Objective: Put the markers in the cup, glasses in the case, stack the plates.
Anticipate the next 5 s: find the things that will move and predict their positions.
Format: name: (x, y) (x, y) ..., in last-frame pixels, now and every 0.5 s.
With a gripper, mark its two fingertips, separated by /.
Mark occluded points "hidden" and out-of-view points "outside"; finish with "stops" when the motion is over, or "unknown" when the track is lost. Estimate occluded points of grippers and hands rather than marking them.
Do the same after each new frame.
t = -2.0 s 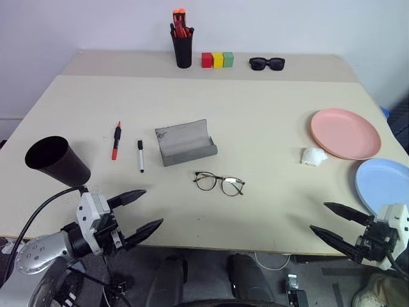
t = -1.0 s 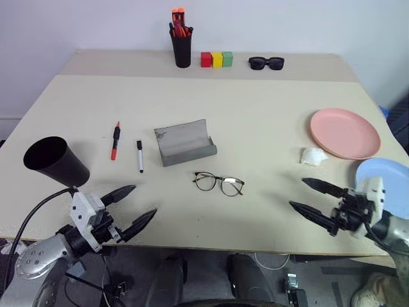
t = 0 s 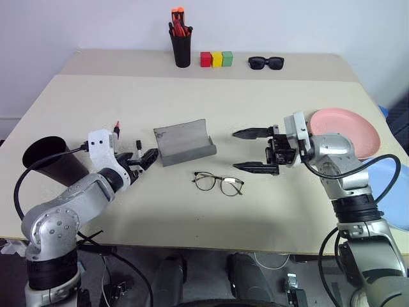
white marker with black cap: (141, 156) (141, 156) (141, 156) (141, 156) (141, 156) (141, 156) (141, 154) (146, 143) (117, 105) (61, 90) (18, 112)
left gripper: (133, 153)/(158, 150) (130, 150)/(157, 146) (127, 145)/(153, 142) (123, 146)/(148, 146) (120, 144)/(144, 137) (119, 146)/(144, 142) (128, 147)/(150, 146) (139, 139)/(149, 139) (113, 101)/(119, 101) (57, 86)/(64, 85) (11, 106)/(19, 104)
right gripper: (232, 134)/(233, 165) (229, 136)/(231, 167) (232, 138)/(234, 168) (231, 135)/(232, 165) (230, 134)/(231, 164) (231, 135)/(231, 165) (232, 135)/(231, 165) (233, 134)/(232, 164) (234, 133)/(233, 160) (229, 128)/(228, 156) (222, 119)/(222, 147)

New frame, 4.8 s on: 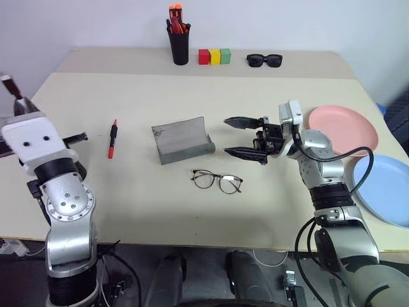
white marker with black cap: (22, 104) (12, 124) (16, 136) (27, 143) hidden hidden (55, 161) stops
left gripper: (17, 100)/(25, 97) (3, 116)/(9, 113) (6, 131)/(13, 128) (17, 139)/(24, 135) (11, 143)/(50, 127) (47, 117)/(85, 109) (76, 118)/(108, 113) (89, 128)/(116, 123) (94, 134)/(121, 130) (103, 137)/(112, 135) (112, 130)/(117, 129)
right gripper: (224, 121)/(224, 150) (219, 116)/(220, 144) (210, 113)/(212, 144) (208, 117)/(210, 148) (211, 119)/(212, 150) (215, 121)/(216, 151) (214, 122)/(214, 151) (212, 129)/(212, 157) (214, 135)/(212, 161) stops

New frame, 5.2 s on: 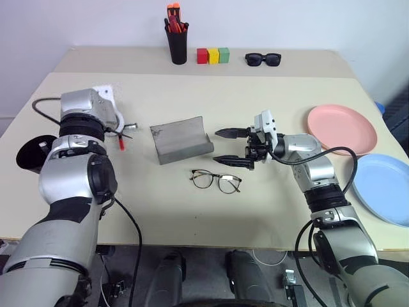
red and black marker: (119, 129) (115, 91) (55, 62) (17, 109) (7, 135) hidden hidden hidden (59, 163) hidden (57, 164)
left gripper: (116, 127)/(120, 126) (111, 84)/(118, 84) (52, 67)/(61, 65) (10, 110)/(20, 105) (0, 128)/(3, 121) (0, 134)/(8, 125) (0, 141)/(19, 127) (0, 149)/(31, 129) (57, 104)/(92, 99) (132, 111)/(152, 124) (170, 139)/(175, 159)
right gripper: (215, 133)/(213, 158) (219, 120)/(215, 145) (215, 127)/(217, 156) (209, 127)/(212, 157) (203, 125)/(205, 156) (203, 125)/(206, 156) (205, 126)/(207, 156) (208, 127)/(209, 156) (222, 129)/(218, 156) (249, 143)/(238, 164) (260, 157)/(246, 176)

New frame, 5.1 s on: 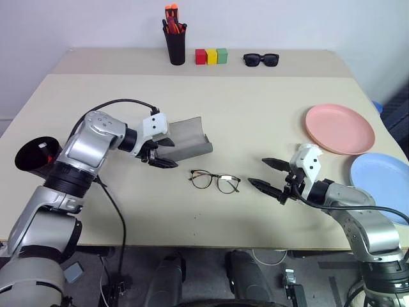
gray glasses case: (181, 141) (184, 140) (192, 141) (197, 140) (201, 141) stops
thin-framed eyeglasses: (215, 181) (215, 181) (215, 181) (215, 181) (215, 181) (215, 181) (215, 181) (215, 181) (213, 185) (211, 189) (211, 176)
left gripper: (175, 145)/(178, 166) (174, 155)/(178, 162) (177, 152)/(181, 160) (185, 147)/(188, 160) (188, 149)/(190, 167) (182, 168)/(183, 189) (180, 179)/(183, 200) (179, 183)/(183, 203) (178, 184)/(182, 204) (178, 184)/(182, 204) (176, 179)/(182, 198)
right gripper: (261, 159)/(247, 178) (261, 153)/(246, 172) (259, 150)/(244, 169) (250, 155)/(237, 177) (239, 161)/(229, 185) (225, 163)/(220, 187) (222, 166)/(220, 189) (220, 169)/(219, 192) (214, 174)/(213, 190) (209, 180)/(208, 186) (210, 170)/(209, 176)

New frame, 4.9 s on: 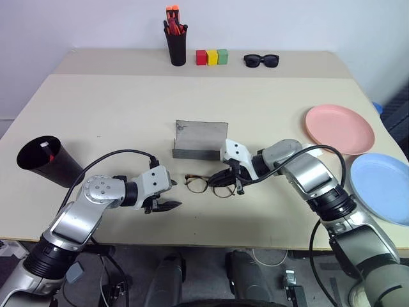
thin-framed eyeglasses: (210, 185) (216, 139) (198, 131) (198, 131) (204, 134) (205, 138) (204, 141) (204, 143) (204, 143) (204, 143) (204, 146)
left gripper: (177, 184)/(182, 203) (171, 162)/(183, 178) (172, 167)/(185, 183) (163, 175)/(176, 191) (154, 188)/(166, 206) (152, 174)/(162, 190) (155, 144)/(163, 154) (157, 109)/(160, 112) (171, 110)/(174, 114) (184, 111)/(187, 115) (193, 125)/(196, 130)
right gripper: (209, 178)/(207, 184) (217, 136)/(215, 141) (197, 129)/(196, 133) (197, 129)/(195, 133) (203, 131)/(202, 136) (212, 130)/(207, 140) (224, 124)/(215, 144) (240, 126)/(228, 151) (251, 141)/(236, 164) (261, 156)/(245, 177) (279, 157)/(261, 177)

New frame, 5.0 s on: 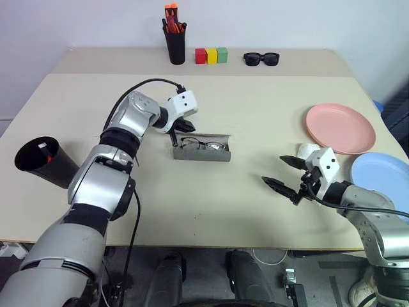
gray glasses case: (202, 147) (203, 155) stops
blue plate: (389, 189) (389, 189) (389, 189) (389, 189) (389, 189) (389, 189) (389, 175) (382, 129) (348, 124) (341, 124) (339, 124)
left gripper: (193, 125)/(196, 130) (189, 134)/(191, 138) (253, 127)/(256, 131) (235, 143)/(239, 173) (228, 153)/(228, 185) (228, 156)/(226, 188) (229, 155)/(228, 188) (229, 153)/(229, 185) (223, 150)/(226, 181) (223, 151)/(228, 181) (232, 146)/(239, 177)
right gripper: (279, 157)/(261, 177) (295, 154)/(273, 171) (344, 146)/(313, 155) (358, 172)/(325, 178) (360, 179)/(329, 183) (355, 182)/(338, 185) (353, 172)/(349, 175) (347, 132)/(341, 135) (322, 124)/(312, 126) (333, 111)/(308, 123) (327, 138)/(300, 151)

